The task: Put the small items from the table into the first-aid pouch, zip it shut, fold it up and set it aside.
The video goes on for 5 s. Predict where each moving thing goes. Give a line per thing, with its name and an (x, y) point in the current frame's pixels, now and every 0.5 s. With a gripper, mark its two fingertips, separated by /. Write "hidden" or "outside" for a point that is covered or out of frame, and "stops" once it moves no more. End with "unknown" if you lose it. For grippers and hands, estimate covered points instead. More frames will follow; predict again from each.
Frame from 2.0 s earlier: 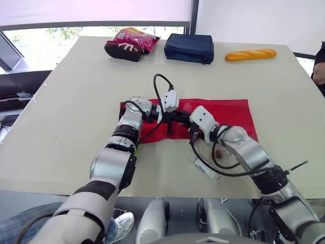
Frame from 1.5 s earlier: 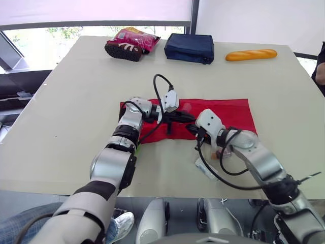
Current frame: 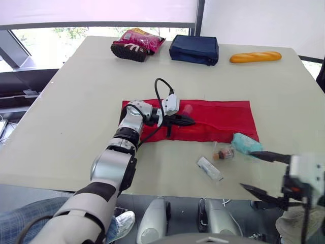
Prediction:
white wrapped bandage roll: (210, 168) (210, 168) (208, 154) (207, 139) (205, 134) (205, 132) (200, 120) (194, 113) (196, 115) stops
right gripper: (248, 153)/(240, 184) (219, 164)/(210, 187) (217, 153)/(211, 168) (216, 143)/(212, 149) (214, 140)/(211, 143) (212, 136)/(209, 139) (204, 123)/(201, 126) (197, 115)/(193, 119) (203, 123)/(192, 132) (234, 134)/(218, 150) (296, 155)/(286, 180)

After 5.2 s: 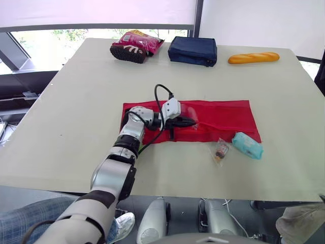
red first-aid pouch: (189, 121) (189, 121) (189, 121) (191, 121) (193, 121) (194, 121) (194, 121) (195, 122) (197, 122) (199, 121) (207, 116)
white wrapped bandage roll: (193, 116) (193, 116) (194, 116) (196, 116) (198, 116) (198, 116) (198, 116) (199, 116) (201, 115) (202, 112) (204, 110)
small corked bottle in clear wrap: (221, 151) (222, 151) (222, 151) (222, 153) (211, 157) (205, 159) (205, 158) (208, 149) (213, 133) (214, 128) (215, 127)
green donut zipper charm: (132, 148) (132, 148) (133, 148) (135, 148) (136, 148) (137, 148) (137, 148) (139, 148) (140, 149) (143, 153) (150, 157)
left gripper: (196, 121)/(196, 124) (197, 121)/(197, 123) (199, 120)/(199, 123) (201, 120)/(201, 122) (203, 120)/(203, 122) (203, 120)/(203, 123) (204, 121)/(204, 123) (205, 121)/(205, 123) (207, 121)/(207, 123) (208, 121)/(208, 123) (210, 122)/(210, 125)
right gripper: (324, 165)/(319, 195) (292, 153)/(277, 181) (244, 140)/(234, 166) (222, 141)/(225, 166) (223, 153)/(225, 164) (217, 151)/(216, 168) (211, 149)/(207, 167) (212, 144)/(208, 154) (215, 132)/(211, 137) (214, 125)/(211, 129) (215, 124)/(211, 128)

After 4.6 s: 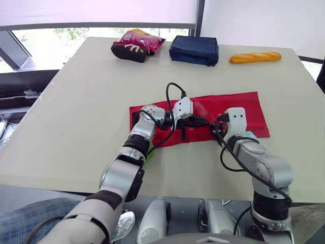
red first-aid pouch: (199, 120) (209, 115) (219, 110) (223, 108) (223, 108) (217, 112) (214, 117) (216, 117) (221, 115) (219, 119) (218, 120)
white wrapped bandage roll: (203, 111) (205, 110) (207, 110) (208, 109) (207, 109) (211, 113) (213, 114) (216, 113) (220, 109) (219, 112) (217, 112)
teal wipes pack: (250, 141) (250, 142) (251, 142) hidden hidden hidden hidden (251, 143) hidden (256, 152) hidden
green donut zipper charm: (143, 154) (152, 158) (160, 161) (163, 163) (161, 162) (158, 162) (160, 162) (160, 162) (161, 161) (158, 161) (158, 161)
left gripper: (209, 121)/(209, 124) (211, 123)/(211, 125) (213, 124)/(213, 126) (213, 124)/(213, 126) (212, 123)/(212, 125) (221, 118)/(221, 121) (226, 117)/(226, 120) (227, 120)/(227, 123) (226, 121)/(226, 124) (226, 124)/(226, 127) (225, 124)/(225, 127)
right gripper: (214, 124)/(211, 128) (215, 124)/(212, 128) (216, 124)/(212, 129) (222, 125)/(214, 129) (230, 125)/(215, 130) (233, 125)/(215, 131) (225, 129)/(219, 133) (219, 128)/(216, 131) (218, 122)/(215, 125) (229, 129)/(226, 131) (225, 124)/(222, 127)

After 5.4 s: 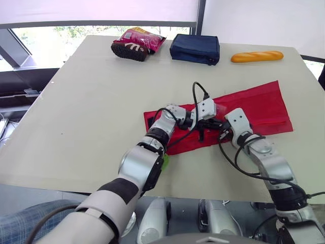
red first-aid pouch: (218, 120) (212, 123) (206, 125) (199, 125) (189, 124) (187, 124) (186, 124) (187, 124) stops
white wrapped bandage roll: (216, 113) (209, 115) (202, 118) (195, 118) (187, 116) hidden hidden hidden hidden hidden hidden
small corked bottle in clear wrap: (221, 112) (214, 114) (207, 116) (200, 116) (192, 114) hidden hidden hidden hidden hidden hidden
green donut zipper charm: (157, 161) hidden hidden hidden hidden (114, 152) stops
left gripper: (225, 124)/(225, 127) (215, 127)/(216, 130) (206, 130)/(206, 132) (198, 128)/(197, 132) (191, 119)/(189, 128) (225, 103)/(223, 126) (232, 115)/(232, 136) (232, 119)/(233, 134) (233, 122)/(234, 131) (234, 126)/(235, 129) (234, 124)/(235, 126)
right gripper: (221, 120)/(218, 124) (251, 131)/(243, 137) (280, 141)/(267, 151) (297, 146)/(279, 162) (297, 143)/(275, 167) (299, 138)/(275, 161) (300, 138)/(274, 160) (289, 139)/(269, 161) (279, 139)/(265, 161) (269, 139)/(261, 162) (268, 150)/(261, 165)

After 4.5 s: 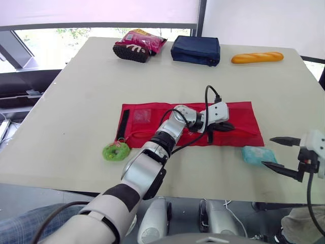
red first-aid pouch: (189, 125) (189, 124) (191, 124) (196, 127) (199, 130) (200, 131) (202, 133) (199, 133) (201, 134) (224, 138) (259, 145)
white wrapped bandage roll: hidden hidden hidden hidden hidden hidden hidden (199, 125) (202, 126) (224, 131) (260, 138)
small corked bottle in clear wrap: hidden hidden hidden hidden hidden hidden hidden (204, 122) (207, 122) (229, 127) (264, 134)
teal wipes pack: (259, 156) (259, 157) (261, 156) (250, 141) (246, 132) (246, 131) (247, 132) (243, 130) (245, 131) (268, 136) (304, 143)
small pink and white bottle: hidden hidden hidden hidden hidden hidden hidden hidden (191, 125) (212, 129) (246, 136)
green donut zipper charm: (116, 151) (116, 152) (117, 152) (120, 152) (123, 151) (123, 151) (124, 151) (120, 151) (123, 151) (144, 155) (178, 161)
left gripper: (234, 126)/(235, 129) (234, 124)/(235, 126) (237, 123)/(237, 126) (244, 129)/(244, 131) (250, 135)/(250, 138) (250, 137)/(250, 140) (253, 135)/(253, 138) (227, 121)/(227, 142) (184, 115)/(183, 140) (168, 114)/(167, 140) (172, 114)/(171, 142)
right gripper: (269, 139)/(261, 162) (268, 150)/(261, 165) (271, 158)/(265, 166) (258, 145)/(252, 151) (250, 138)/(243, 144) (252, 140)/(238, 148) (282, 149)/(260, 158) (281, 155)/(260, 158) (275, 156)/(267, 158) outside outside

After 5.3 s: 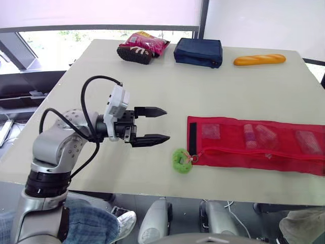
red first-aid pouch: (263, 145) (263, 145) (263, 145) (265, 145) (267, 146) (264, 145) (259, 142) (257, 141) (253, 138) (248, 136) (234, 133)
white wrapped bandage roll: (264, 138) (263, 137) (264, 137) (265, 138) (267, 139) (264, 137) (261, 136) (260, 134) (255, 132) (249, 130) (237, 127)
small corked bottle in clear wrap: (268, 134) (267, 133) (268, 133) (270, 134) (272, 135) (268, 133) (265, 132) (264, 131) (258, 129) (253, 126) (240, 124)
teal wipes pack: (308, 143) (308, 143) (308, 142) (310, 143) (311, 144) hidden (306, 140) (304, 139) (298, 136) (292, 133) (279, 129)
small pink and white bottle: (250, 136) (250, 136) (250, 136) (252, 137) (254, 138) (252, 137) (248, 135) (246, 133) (241, 131) (236, 128) (223, 126)
green donut zipper charm: (182, 161) (182, 161) (182, 161) (185, 163) (188, 165) (186, 163) (182, 160) (183, 158) (207, 150) (231, 142) (273, 140)
left gripper: (167, 113)/(170, 137) (171, 121)/(180, 135) (179, 131)/(190, 139) (190, 134)/(197, 139) (202, 136)/(203, 138) (196, 135)/(198, 137) (192, 132)/(193, 134) (191, 131)/(192, 132) (185, 130)/(187, 132) (180, 129)/(181, 131) (167, 128)/(168, 130)
right gripper: outside outside (269, 123)/(253, 151) (270, 124)/(253, 151) (271, 125)/(252, 151) (244, 132)/(229, 159) (188, 145)/(183, 174) (182, 157)/(181, 182) (207, 150)/(205, 166) (231, 144)/(229, 150) (272, 142)/(269, 145)

